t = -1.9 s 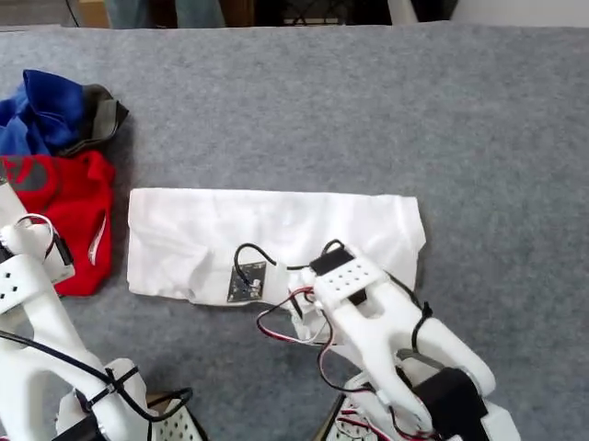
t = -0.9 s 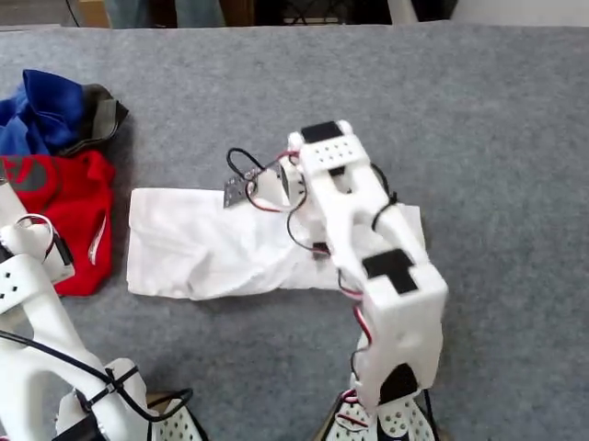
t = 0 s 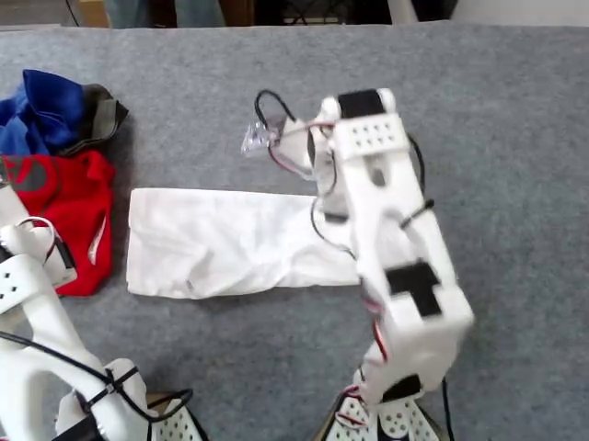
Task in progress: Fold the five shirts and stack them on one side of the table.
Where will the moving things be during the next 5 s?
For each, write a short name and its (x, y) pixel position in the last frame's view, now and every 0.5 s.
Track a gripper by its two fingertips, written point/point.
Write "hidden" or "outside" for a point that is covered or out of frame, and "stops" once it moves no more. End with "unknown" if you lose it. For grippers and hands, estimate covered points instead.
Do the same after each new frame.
left gripper: (68, 259)/(59, 263) (68, 259)/(59, 263) (68, 259)/(59, 263) (68, 259)/(59, 263) (68, 259)/(59, 263) (65, 249)/(56, 252) (95, 224)/(85, 228) (164, 209)/(136, 211) (191, 255)/(155, 252) (138, 264)/(115, 259) (199, 237)/(176, 232)
right gripper: (346, 222)/(356, 215) (352, 281)/(361, 274) (345, 252)/(354, 244) (353, 261)/(362, 254) (361, 275)/(370, 268) (353, 264)/(362, 256) (344, 268)/(353, 261) (385, 242)/(394, 235) (431, 255)/(441, 251) (434, 260)/(445, 255) (439, 256)/(449, 252)

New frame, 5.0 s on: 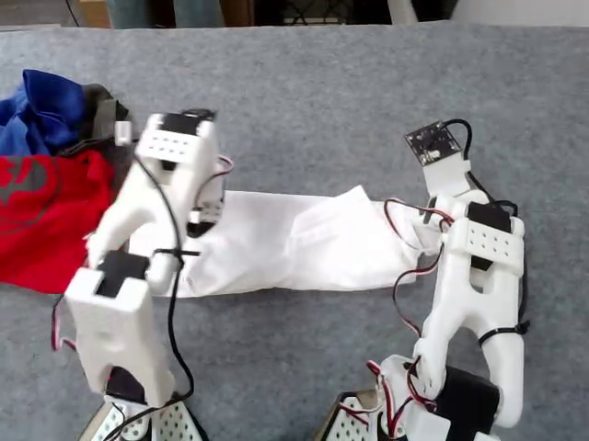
white shirt: (274, 243) (273, 243) (271, 243) (271, 243) (272, 242) (272, 242) (281, 239) (297, 237) (312, 236) (327, 235) (329, 234)
left gripper: (199, 237)/(176, 232) (194, 249)/(172, 244) (167, 258)/(149, 253) (130, 283)/(113, 278) (109, 273)/(95, 270) (123, 252)/(109, 250) (125, 248)/(112, 246) (145, 246)/(130, 243) (194, 241)/(176, 236) (243, 236)/(221, 229) (241, 250)/(222, 243)
right gripper: (439, 256)/(449, 252) (439, 256)/(449, 252) (437, 255)/(449, 251) (425, 247)/(451, 246) (414, 244)/(448, 245) (400, 240)/(421, 241) (413, 233)/(423, 235) (433, 225)/(443, 229) (451, 215)/(465, 221) (469, 206)/(487, 214) (498, 209)/(515, 218)

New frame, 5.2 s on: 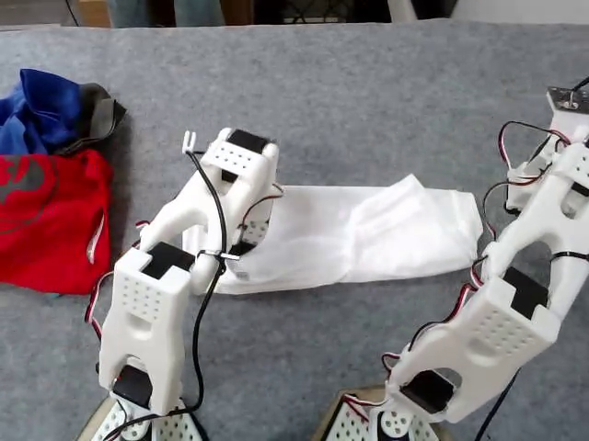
white shirt: (329, 234) (329, 235) (328, 236) (327, 237) (326, 237) (325, 236) (273, 232) (255, 230) (284, 231) (310, 230) (316, 229)
left gripper: (236, 257)/(218, 250) (210, 291)/(192, 282) (207, 272)/(181, 264) (203, 253)/(169, 246) (200, 237)/(165, 232) (198, 237)/(189, 234) (144, 219)/(135, 217) (171, 198)/(162, 196) (286, 200)/(277, 197) (349, 203)/(341, 200) (368, 206)/(354, 200)
right gripper: (510, 211)/(526, 220) (512, 213)/(528, 222) (512, 215)/(529, 224) (512, 218)/(529, 226) (515, 217)/(531, 225) (525, 205)/(540, 213) (528, 200)/(544, 209) (513, 217)/(528, 225) (489, 250)/(505, 257) (479, 273)/(494, 279) (479, 274)/(494, 280)

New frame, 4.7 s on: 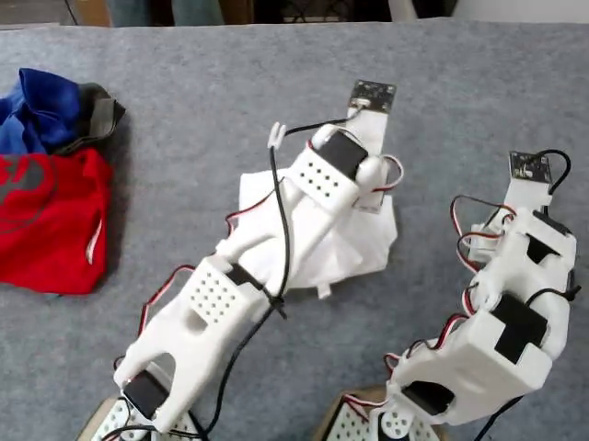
left gripper: (361, 206)/(352, 202) (373, 206)/(354, 198) (304, 140)/(283, 134) (206, 156)/(191, 154) (159, 224)/(146, 222) (149, 243)/(136, 242) (150, 249)/(137, 248) (151, 253)/(138, 252) (219, 209)/(207, 205) (202, 232)/(190, 228) (185, 255)/(173, 251)
right gripper: (479, 274)/(494, 280) (479, 274)/(494, 280) (480, 243)/(496, 249) (377, 185)/(392, 182) (331, 198)/(344, 193) (347, 215)/(359, 209) (370, 248)/(382, 242) (389, 254)/(402, 249) (361, 247)/(374, 242) (381, 248)/(395, 245) (401, 249)/(416, 249)

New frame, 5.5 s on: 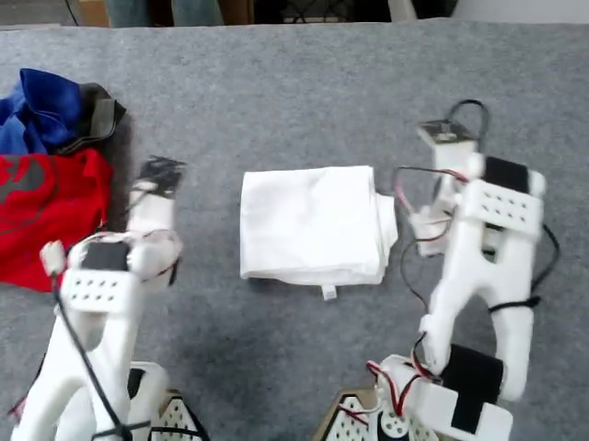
white shirt: (317, 226) (320, 227) (334, 229) (340, 230) (332, 227) (325, 225) stops
red shirt with gray logo: (50, 221) (52, 222) (61, 223) (65, 225) (60, 216) (56, 212) stops
blue shirt: (38, 116) (40, 116) (50, 118) (56, 120) (53, 112) stops
dark olive shirt: (92, 119) (95, 120) (109, 121) (121, 123) (120, 117) stops
left gripper: (168, 277)/(156, 275) (173, 295)/(161, 291) (202, 306)/(191, 300) (170, 279)/(159, 276) (146, 263)/(134, 261) (139, 277)/(127, 276) (142, 290)/(130, 289) (146, 292)/(134, 291) (150, 295)/(138, 293) (150, 301)/(138, 300) (150, 305)/(138, 303)
right gripper: (421, 250)/(437, 253) (479, 294)/(495, 299) (510, 306)/(524, 311) (501, 291)/(515, 295) (484, 286)/(499, 290) (475, 287)/(491, 291) (453, 274)/(474, 280) (416, 254)/(446, 261) (383, 241)/(421, 248) (363, 254)/(402, 259) (360, 260)/(389, 263)

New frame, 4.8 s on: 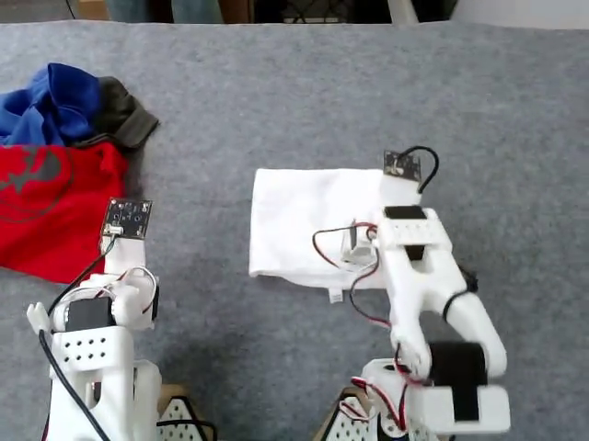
white shirt: (326, 227) (327, 228) (341, 199) (409, 174) (457, 176) (471, 187) stops
red shirt with gray logo: (56, 213) (56, 213) (56, 213) (56, 213) (56, 213) (56, 213) (56, 214) (62, 216) (72, 219) stops
left gripper: (150, 305)/(138, 303) (150, 305)/(138, 303) (150, 305)/(138, 303) (150, 305)/(138, 303) (123, 289)/(110, 289) (77, 261)/(64, 265) (75, 244)/(59, 250) (99, 245)/(85, 249) (146, 240)/(132, 240) (157, 242)/(132, 241) (120, 257)/(84, 263)
right gripper: (351, 262)/(391, 266) (375, 258)/(387, 259) (394, 222)/(404, 224) (457, 189)/(467, 193) (498, 184)/(513, 191) (509, 187)/(532, 198) (509, 161)/(534, 172) (506, 139)/(531, 149) (485, 127)/(509, 136) (455, 118)/(480, 126) (441, 116)/(466, 123)

